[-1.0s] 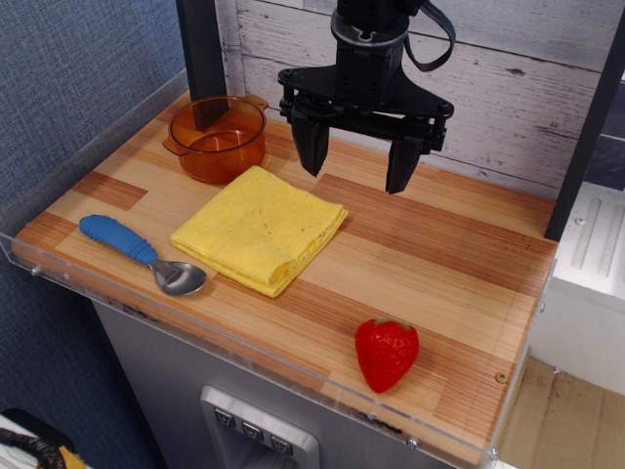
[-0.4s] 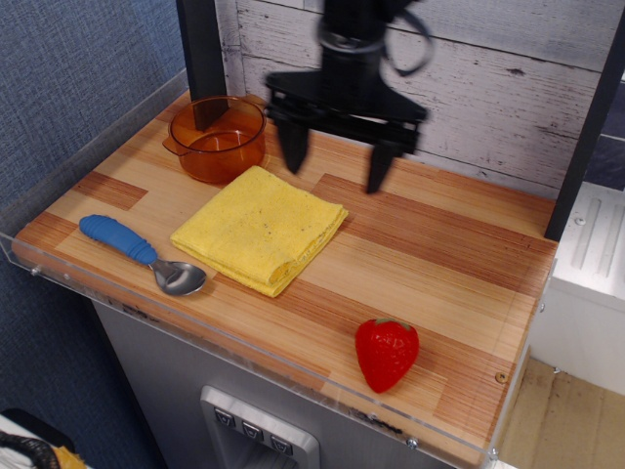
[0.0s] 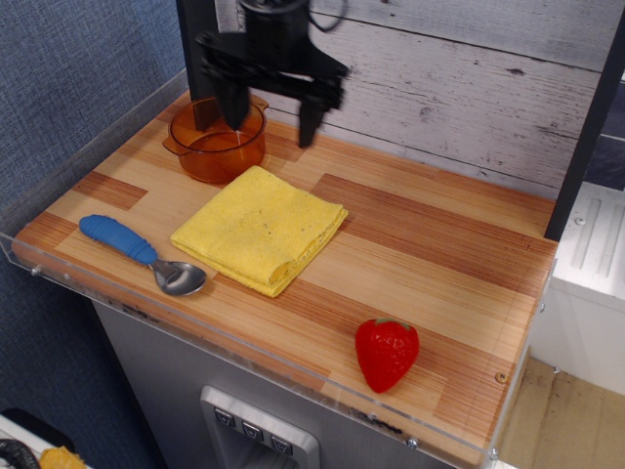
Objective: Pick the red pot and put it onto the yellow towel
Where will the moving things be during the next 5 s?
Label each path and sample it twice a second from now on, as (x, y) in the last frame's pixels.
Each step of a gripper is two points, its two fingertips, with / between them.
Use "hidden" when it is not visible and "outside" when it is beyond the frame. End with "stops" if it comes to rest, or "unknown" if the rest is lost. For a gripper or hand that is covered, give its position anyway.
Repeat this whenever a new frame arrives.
translucent orange pot: (218, 139) (218, 139) (218, 139) (215, 139) (201, 140) (192, 131) (196, 114) (243, 157) (262, 198) (250, 206) (245, 212)
black robot gripper: (235, 130)/(305, 148) (214, 122)/(276, 136) (221, 137)/(275, 149) (219, 148)/(265, 160) (235, 149)/(250, 153) (226, 143)/(236, 146) (237, 128)/(247, 131) (285, 173)/(298, 177) (303, 212)/(315, 216) (291, 222)/(304, 226) (285, 230)/(304, 234)

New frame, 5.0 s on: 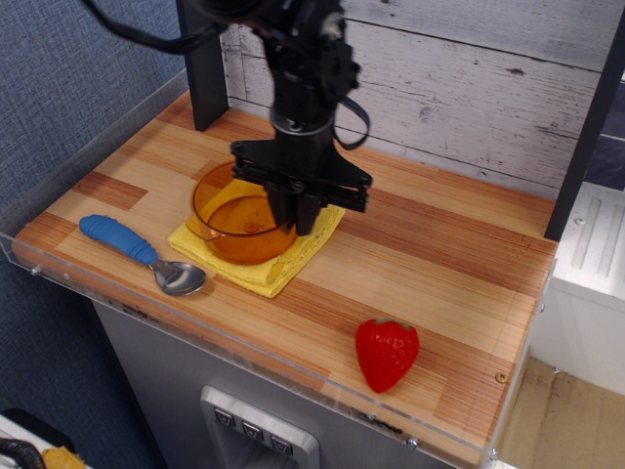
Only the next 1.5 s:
black robot gripper: (285, 230)/(304, 234) (249, 188)/(305, 198) (207, 148)/(288, 163) (160, 149)/(253, 155)

